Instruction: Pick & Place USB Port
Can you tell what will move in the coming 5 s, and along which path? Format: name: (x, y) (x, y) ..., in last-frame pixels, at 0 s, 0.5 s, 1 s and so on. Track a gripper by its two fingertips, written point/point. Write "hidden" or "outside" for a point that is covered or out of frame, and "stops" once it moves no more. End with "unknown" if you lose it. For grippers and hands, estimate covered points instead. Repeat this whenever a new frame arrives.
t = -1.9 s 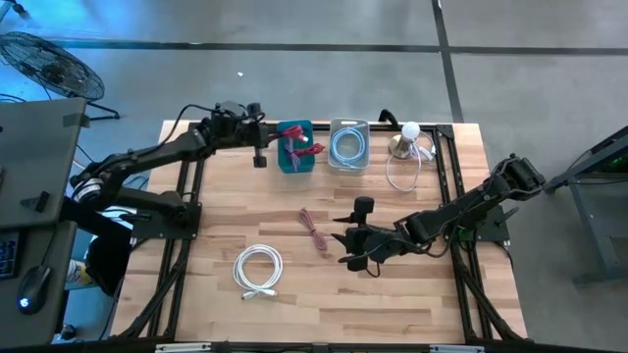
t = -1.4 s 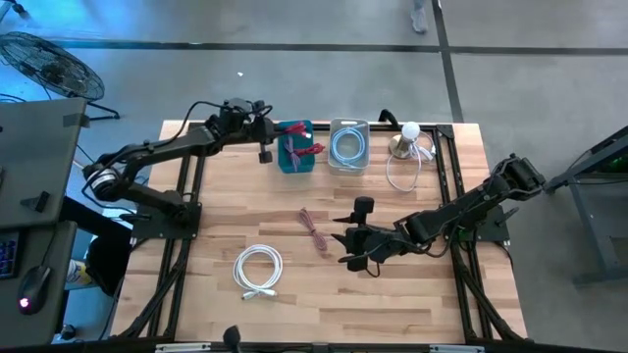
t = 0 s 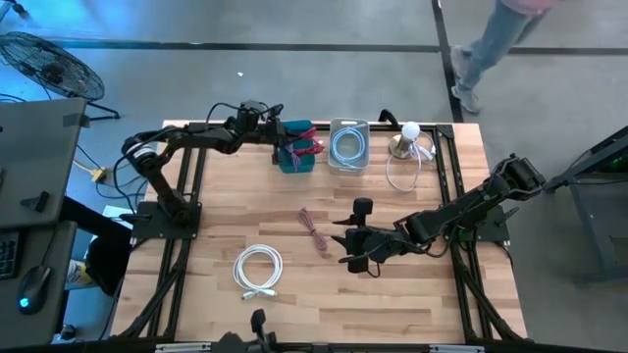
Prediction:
coiled white cable: (258, 270) (258, 270) (258, 270) (258, 270) (258, 270) (258, 270) (258, 270) (258, 270) (258, 269) (263, 266) (276, 255)
robot's left gripper: (301, 137)/(301, 138) (301, 138)/(301, 142) (299, 166)/(297, 172) (282, 201)/(279, 206) (280, 224)/(272, 237) (261, 249)/(253, 264) (259, 268)/(249, 283) (263, 274)/(252, 288) (262, 282)/(251, 296) (265, 281)/(257, 292) (268, 278)/(266, 281)
robot's right gripper: (333, 236)/(334, 224) (333, 236)/(333, 224) (334, 236)/(335, 224) (334, 236)/(335, 224) (333, 242)/(334, 230) (333, 243)/(334, 231) (333, 243)/(334, 231) (333, 244)/(333, 231) (333, 245)/(333, 233) (333, 247)/(333, 235) (332, 254)/(331, 241)

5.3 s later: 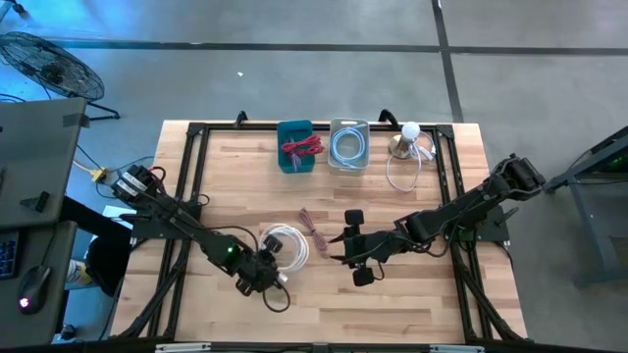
coiled white cable: (284, 249) (284, 235) (284, 221) (290, 227) (297, 238) (301, 245) (301, 247) (303, 251) (306, 252) (308, 253) (311, 249)
robot's left gripper: (275, 267)/(273, 269) (282, 248)/(281, 251) (280, 237)/(279, 240) (281, 239)/(280, 242) (289, 258)/(286, 261) (288, 263)/(285, 266) (286, 267)/(283, 270) (289, 270)/(286, 273) (291, 270)/(287, 273) (293, 272)/(290, 274) (298, 268)/(294, 272)
robot's right gripper: (331, 257)/(329, 244) (327, 251)/(327, 240) (323, 249)/(323, 235) (323, 246)/(324, 228) (328, 250)/(328, 233) (330, 245)/(331, 229) (326, 246)/(327, 231) (322, 249)/(323, 233) (319, 249)/(320, 233) (317, 243)/(317, 236) (318, 236)/(318, 233)

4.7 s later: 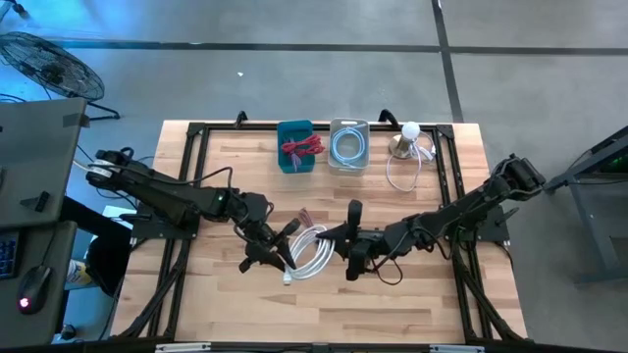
coiled white cable: (309, 253) (312, 246) (314, 246) (316, 219) (328, 179) (346, 140) (350, 127) (350, 133) (352, 139) (352, 143) (350, 146)
robot's left gripper: (294, 272)/(291, 274) (302, 263)/(294, 271) (302, 254)/(294, 264) (296, 250)/(286, 264) (292, 255)/(282, 268) (293, 251)/(284, 265) stops
robot's right gripper: (317, 240)/(317, 237) (318, 233)/(318, 230) (318, 231)/(319, 230) (320, 203)/(320, 203) (345, 160)/(345, 159) (361, 126)/(361, 125) (367, 115)/(367, 114) (361, 120)/(361, 119) (365, 125)/(365, 124) (364, 128)/(364, 128) (358, 134)/(359, 133)

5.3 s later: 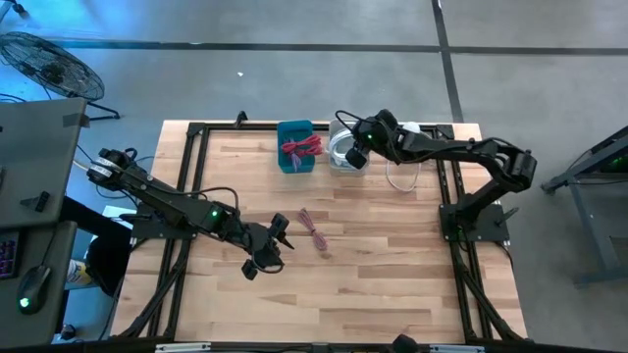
robot's left gripper: (294, 249)/(284, 263) (293, 248)/(284, 263) (293, 248)/(284, 263) (292, 248)/(283, 262) (290, 247)/(281, 261) (298, 240)/(290, 254) (299, 222)/(291, 232) (304, 216)/(294, 227) (306, 211)/(299, 220) (312, 217)/(305, 226) (312, 221)/(304, 229)
robot's right gripper: (355, 136)/(359, 130) (352, 140)/(358, 131) (347, 138)/(353, 130) (345, 140)/(351, 130) (338, 162)/(342, 151) (332, 211)/(331, 197) (339, 241)/(336, 227) (342, 247)/(340, 234) (348, 261)/(345, 247) (358, 260)/(355, 246) (358, 260)/(355, 246)

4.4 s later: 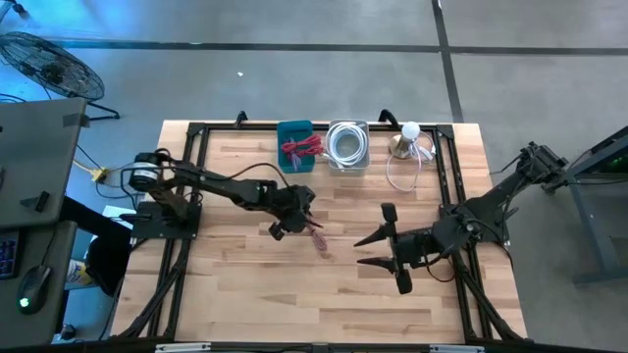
pink cable bundle: (313, 229) (313, 229) (313, 229) (314, 228) (312, 217) (312, 189) (310, 165) (307, 146) (304, 128) (301, 128) (301, 134)
robot's left gripper: (311, 216)/(304, 225) (313, 220)/(305, 228) (308, 224)/(307, 226) (310, 221)/(309, 222) (310, 211)/(309, 211) (306, 185)/(305, 186) (303, 147)/(303, 148) (297, 127)/(297, 128) (298, 125)/(298, 125) (295, 131)/(295, 131) (294, 135)/(294, 136)
robot's right gripper: (357, 260)/(354, 246) (358, 260)/(355, 246) (358, 260)/(355, 246) (358, 260)/(355, 248) (358, 261)/(355, 248) (363, 267)/(360, 254) stops

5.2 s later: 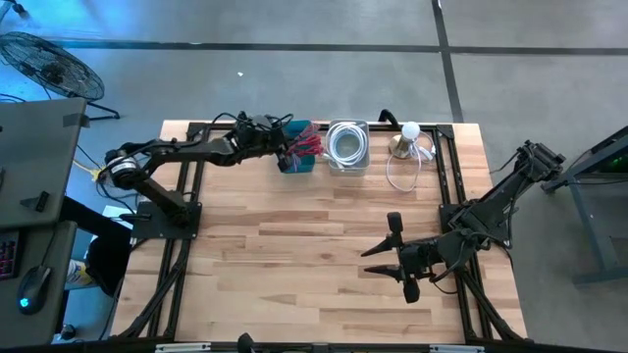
robot's left gripper: (296, 139)/(296, 140) (300, 144)/(300, 144) (300, 150)/(300, 152) (297, 150)/(300, 159) (312, 169)/(310, 181) (301, 185)/(295, 199) (269, 181)/(266, 196) (250, 182)/(248, 197) (246, 190)/(245, 205) (254, 205)/(252, 219) (254, 209)/(251, 223)
robot's right gripper: (365, 270)/(362, 257) (365, 270)/(362, 257) (365, 270)/(362, 257) (365, 270)/(362, 257) (365, 268)/(362, 256) (365, 268)/(362, 256) (363, 264)/(361, 252) (359, 258)/(358, 245) stops

